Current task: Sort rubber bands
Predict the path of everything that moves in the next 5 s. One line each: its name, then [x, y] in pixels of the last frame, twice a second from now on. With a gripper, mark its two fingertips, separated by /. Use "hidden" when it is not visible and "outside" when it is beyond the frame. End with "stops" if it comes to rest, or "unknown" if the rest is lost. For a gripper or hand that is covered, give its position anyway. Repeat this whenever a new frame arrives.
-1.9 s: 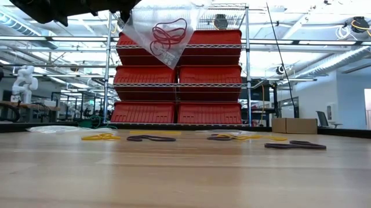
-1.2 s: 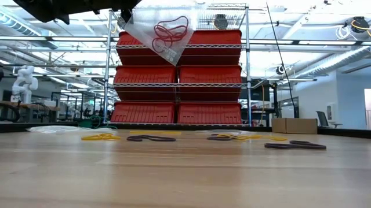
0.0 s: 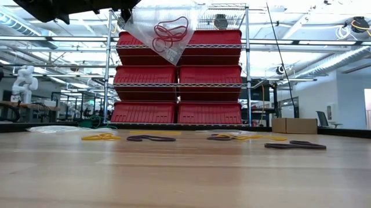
clear zip bag: [166, 21] [168, 21] [168, 21] [166, 20] [160, 23] [158, 21] [156, 18] [152, 16] [154, 18] [158, 19] [159, 21]
bunch of red rubber bands: [170, 34] [170, 34] [170, 34] [169, 33] [162, 42] [159, 39] [155, 35] [151, 32] [155, 33] [161, 35] [164, 37]
red rubber band: hidden hidden hidden hidden [176, 12] [177, 17] [178, 22] [175, 22] [180, 23] [186, 24] [190, 26]
robot's right gripper: outside outside outside outside outside outside [181, 13]/[181, 13] [177, 21]/[177, 23] [178, 9]/[178, 22] outside/[189, 7] [225, 16]/[221, 26]

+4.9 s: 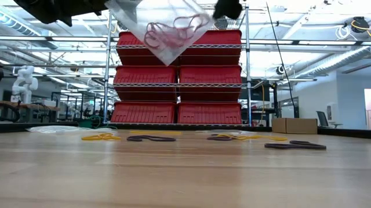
clear zip bag: [160, 20] [158, 22] [159, 22] [159, 23] [169, 24] [172, 26] [171, 30] [172, 37] [172, 42] [172, 48] [170, 55]
bunch of red rubber bands: [165, 36] [163, 38] [164, 40] [164, 42] [182, 39] [188, 40] [184, 42] [184, 49] [182, 60] [179, 71] [177, 79]
red rubber band: [191, 24] [188, 30] [188, 31] [187, 33] [197, 23] [196, 27] [188, 39] [187, 47] [184, 58] [181, 68] [179, 76]
robot's left gripper: outside outside outside outside outside outside outside outside [161, 4]/[161, 4] [160, 14]/[160, 14] [159, 26]/[159, 26]
robot's right gripper: [215, 7]/[213, 18] [232, 42]/[230, 51] [217, 30]/[216, 38] [199, 32]/[199, 37] [211, 17]/[211, 17] [207, 2]/[207, 2] [208, 10]/[208, 10] [210, 13]/[210, 13] [220, 4]/[220, 8] [188, 6]/[189, 13] [158, 8]/[159, 14]

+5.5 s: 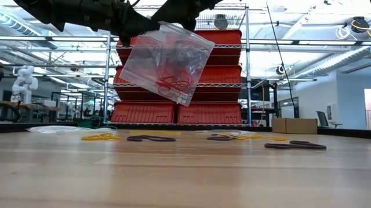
clear zip bag: [168, 63] [163, 63] [159, 63] [156, 62] [159, 61] [163, 59] [164, 59] [165, 59] [203, 68] [250, 85] [296, 114]
bunch of red rubber bands: [175, 85] [167, 83] [158, 81] [153, 80] [161, 81] [170, 81] [172, 81] [172, 81] [213, 87] [259, 101] [298, 128]
red rubber band: [177, 82] [169, 81] [160, 79] [155, 78] [164, 79] [172, 80] [174, 80] [174, 79] [215, 85] [261, 99] [300, 127]
robot's left gripper: [159, 28]/[159, 28] [159, 28]/[159, 28] [160, 24]/[160, 24] [159, 24]/[159, 24] [159, 24]/[159, 24] [159, 23]/[159, 23] [159, 24]/[159, 24] [159, 24]/[159, 24] [159, 29]/[159, 28] [158, 34]/[159, 32] [156, 44]/[157, 42]
robot's right gripper: [153, 18]/[154, 22] [157, 25]/[157, 25] [171, 33]/[171, 33] [189, 50]/[189, 50] [200, 58]/[200, 58] [205, 60]/[205, 62] [202, 34]/[202, 38] [180, 36]/[180, 39] [196, 45]/[196, 45] [253, 51]/[253, 51] [301, 94]/[301, 94]

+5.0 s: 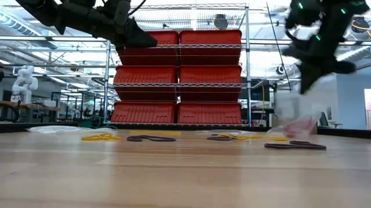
clear zip bag: [296, 114] [301, 124] [307, 134] stops
bunch of red rubber bands: [298, 128] [305, 132] [313, 136] stops
red rubber band: [300, 127] [307, 131] [314, 136] stops
empty clear zip bag: [226, 132] [226, 132] [226, 132] [226, 132] [226, 132] [219, 125] [202, 105] [190, 99] [191, 117] [192, 135] [194, 135]
robot's left gripper: [156, 44]/[157, 42] [156, 45]/[157, 43] [155, 48]/[156, 46] [152, 56]/[153, 55] [151, 59]/[151, 58] [150, 59]/[151, 58] [153, 54]/[154, 53] [165, 44]/[166, 40] [167, 46]/[169, 40] [158, 43]/[159, 37] [158, 43]/[159, 37]
robot's right gripper: [301, 94]/[301, 94] [329, 109]/[333, 108] [275, 80]/[281, 83] [259, 116]/[256, 110] [248, 137]/[241, 128] [229, 122]/[229, 122] [207, 73]/[207, 73] [199, 59]/[199, 59] [213, 74]/[213, 74] [220, 113]/[217, 111] [218, 135]/[213, 130]

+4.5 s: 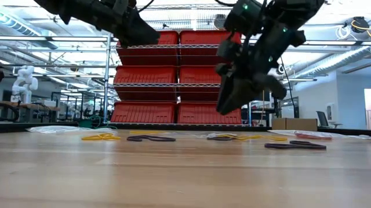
empty clear zip bag: [192, 135] [194, 135] [196, 131] [196, 114] [195, 90] [194, 89] [192, 89] [193, 88] [196, 88] stops
robot's left gripper: [158, 43]/[159, 37] [158, 43]/[159, 37] [157, 45]/[159, 39] [156, 46]/[158, 42] [167, 52]/[168, 46] [178, 51]/[179, 45] [180, 51]/[180, 50] stops
robot's right gripper: [220, 113]/[217, 111] [218, 135]/[213, 130] [209, 129]/[208, 129] [197, 96]/[197, 96] [197, 59]/[197, 59] [195, 57]/[195, 57] [195, 56]/[195, 56] [194, 55]/[194, 55] [191, 40]/[191, 43] [187, 45]/[187, 47] [186, 52]/[186, 52]

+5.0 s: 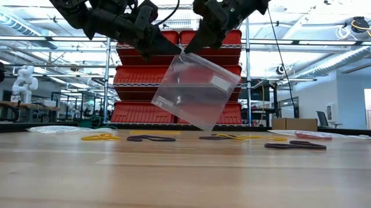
empty clear zip bag: [197, 90] [180, 86] [192, 93] [192, 94] [192, 94] [188, 89] [181, 80] [181, 79] [180, 79] [178, 79] [176, 78]
robot's left gripper: [180, 50]/[180, 50] [177, 42]/[177, 42] [171, 39]/[171, 39] [174, 57]/[176, 50] [183, 63]/[185, 58] [183, 59]/[183, 59] [176, 43]/[176, 43] [174, 46]/[174, 46] stops
robot's right gripper: [186, 52]/[186, 52] [195, 61]/[195, 61] [210, 74]/[210, 74] [207, 71]/[207, 71] [206, 70]/[206, 70] [208, 69]/[208, 69] [222, 75]/[222, 75] [223, 51]/[223, 53] [195, 47]/[195, 47] [193, 51]/[193, 51] [191, 53]/[191, 53]

